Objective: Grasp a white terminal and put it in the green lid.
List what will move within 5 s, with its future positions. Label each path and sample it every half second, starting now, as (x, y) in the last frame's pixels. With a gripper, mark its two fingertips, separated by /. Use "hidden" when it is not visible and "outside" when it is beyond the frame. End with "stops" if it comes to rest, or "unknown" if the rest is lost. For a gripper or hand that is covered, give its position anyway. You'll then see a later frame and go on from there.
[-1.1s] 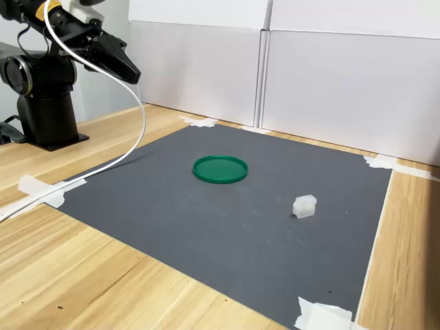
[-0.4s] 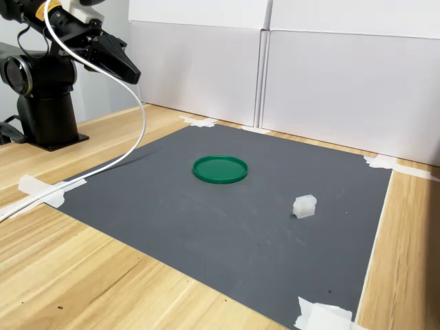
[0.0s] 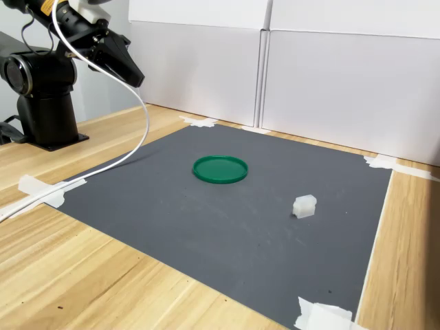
black robot gripper: (141, 82)/(140, 81) (159, 83)/(157, 82) (192, 102)/(190, 100) (217, 118)/(213, 115) (246, 135)/(236, 128) (283, 140)/(264, 129) (309, 166)/(280, 150) (315, 184)/(284, 167) (322, 202)/(289, 184) (319, 221)/(288, 199) (313, 220)/(295, 206)

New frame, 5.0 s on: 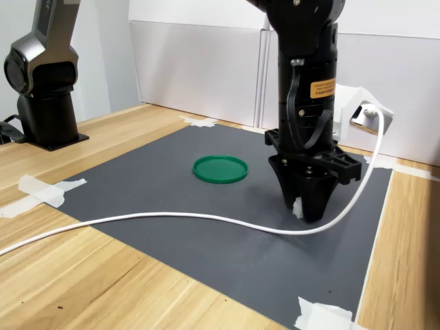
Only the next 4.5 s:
white terminal block: (304, 206) (272, 184) (241, 161) (209, 138) (212, 146) (215, 155) (218, 163) stops
black robot gripper: (313, 220)/(295, 206) (280, 195)/(266, 185) (247, 171)/(236, 164) (214, 146)/(207, 142) (223, 144)/(212, 140) (233, 142)/(217, 138) (242, 140)/(222, 136) (242, 37)/(232, 35) (170, 25)/(164, 24) (112, 16)/(110, 15)

